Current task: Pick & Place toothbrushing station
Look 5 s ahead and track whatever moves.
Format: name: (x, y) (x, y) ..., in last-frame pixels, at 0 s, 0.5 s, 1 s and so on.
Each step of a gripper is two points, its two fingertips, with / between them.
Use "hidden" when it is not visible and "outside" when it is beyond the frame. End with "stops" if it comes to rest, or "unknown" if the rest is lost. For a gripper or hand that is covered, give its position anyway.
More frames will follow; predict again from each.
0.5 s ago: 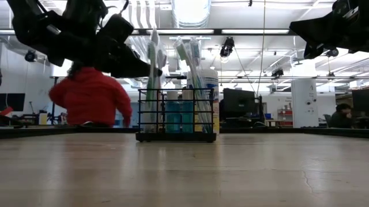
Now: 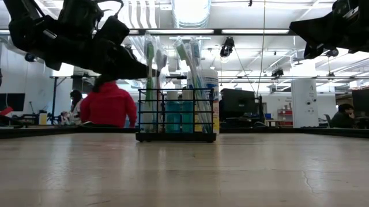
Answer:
wrapped blue toothbrush: (152, 84) (148, 85) (145, 86) stops
robot's left gripper: (158, 68)/(157, 68) (154, 54)/(152, 52) (153, 63)/(153, 63) (159, 61)/(155, 59) (155, 43)/(150, 38) (152, 38)/(148, 34) (116, 9)/(113, 6) (84, 9)/(84, 9) (84, 46)/(84, 46) stops
robot's right gripper: (289, 26)/(289, 26) (289, 26)/(289, 27) (289, 27)/(289, 27) (289, 28)/(289, 28) (289, 28)/(289, 28) (288, 30)/(288, 30) (287, 32)/(287, 32) (287, 34)/(287, 34) (286, 43)/(286, 43) (286, 43)/(286, 43) (284, 49)/(284, 49)

